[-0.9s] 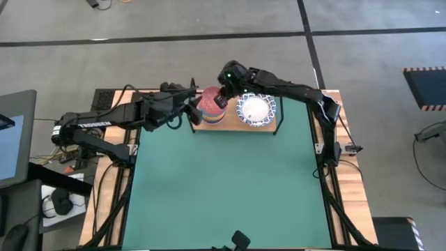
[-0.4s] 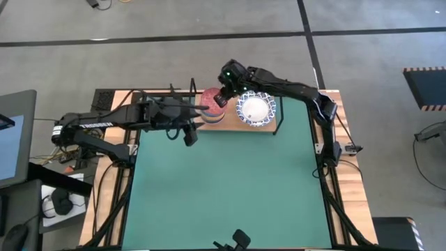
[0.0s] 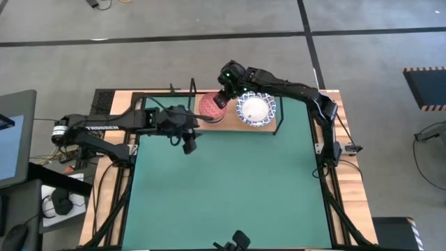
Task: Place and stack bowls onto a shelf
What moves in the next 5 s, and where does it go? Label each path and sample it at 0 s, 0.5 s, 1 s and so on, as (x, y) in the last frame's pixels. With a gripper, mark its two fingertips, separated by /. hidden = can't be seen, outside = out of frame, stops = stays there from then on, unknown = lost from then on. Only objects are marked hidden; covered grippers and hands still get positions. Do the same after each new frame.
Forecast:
robot's left gripper: (200, 126)/(202, 133) (199, 123)/(202, 130) (195, 110)/(197, 114) (187, 111)/(187, 111) (181, 119)/(181, 119) (178, 128)/(178, 128) (179, 132)/(179, 132) (180, 137)/(180, 137) (171, 136)/(171, 136) (176, 145)/(176, 145) (176, 143)/(176, 143)
robot's right gripper: (217, 98)/(220, 96) (219, 95)/(225, 91) (234, 97)/(234, 92) (254, 114)/(254, 114) (267, 125)/(267, 125) (272, 138)/(272, 138) (275, 139)/(275, 139) (280, 148)/(279, 148) (287, 155)/(287, 155) stops

